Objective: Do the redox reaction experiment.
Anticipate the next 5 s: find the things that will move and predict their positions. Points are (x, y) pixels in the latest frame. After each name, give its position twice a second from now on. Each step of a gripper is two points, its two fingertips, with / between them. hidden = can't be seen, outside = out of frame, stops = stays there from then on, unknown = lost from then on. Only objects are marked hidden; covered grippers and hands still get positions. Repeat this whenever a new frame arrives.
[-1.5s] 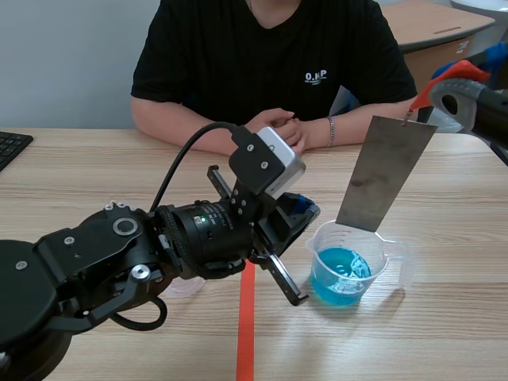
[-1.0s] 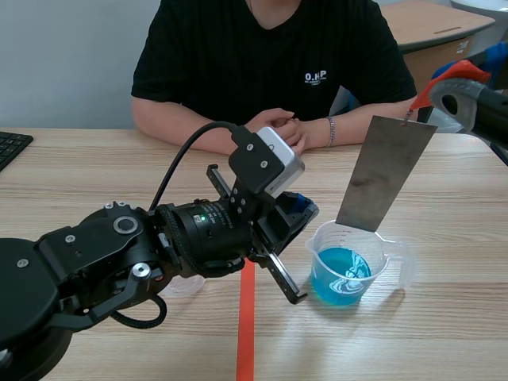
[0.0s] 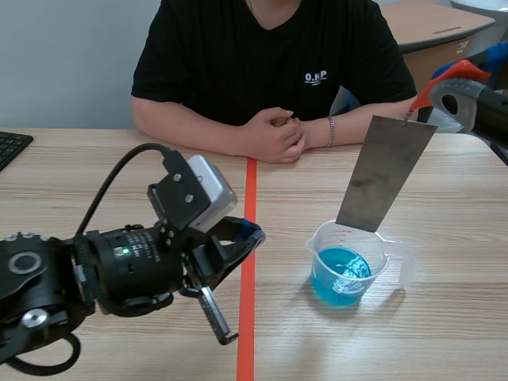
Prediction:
metal plate with red clip: (391, 164) (391, 164) (391, 164) (390, 162) (389, 160) (358, 151) (300, 137) (208, 125) (147, 138) (145, 161) (158, 176)
robot's left gripper: (260, 234)/(260, 234) (116, 274)/(116, 274) (11, 367)/(11, 367) outside outside outside outside outside outside outside outside
robot's right gripper: (443, 80)/(444, 76) (443, 80)/(444, 76) (443, 80)/(444, 77) (443, 80)/(444, 76) (444, 74)/(446, 70) (433, 35)/(435, 32) (330, 40)/(331, 37) (209, 8)/(210, 4) (112, 35)/(114, 32) (111, 63)/(112, 60) (141, 97)/(142, 95)

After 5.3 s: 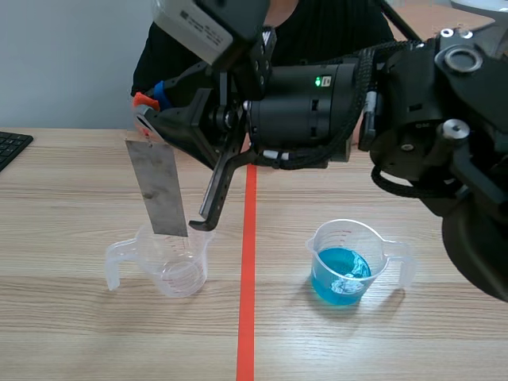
metal plate with red clip: (160, 181) (166, 218) (164, 229) (160, 241) (153, 259) (150, 267) stops
robot's left gripper: outside outside outside outside outside outside outside outside (6, 226)/(71, 293) (23, 147)/(93, 201) (64, 130)/(136, 177)
robot's right gripper: (138, 111)/(139, 109) (142, 169)/(143, 167) (143, 182)/(144, 180) (134, 206)/(151, 162) (40, 275)/(91, 174) (100, 196)/(170, 95) (284, 195)/(343, 129) (366, 201)/(437, 140) (391, 219)/(471, 161) (393, 220)/(475, 163) (393, 220)/(475, 163)

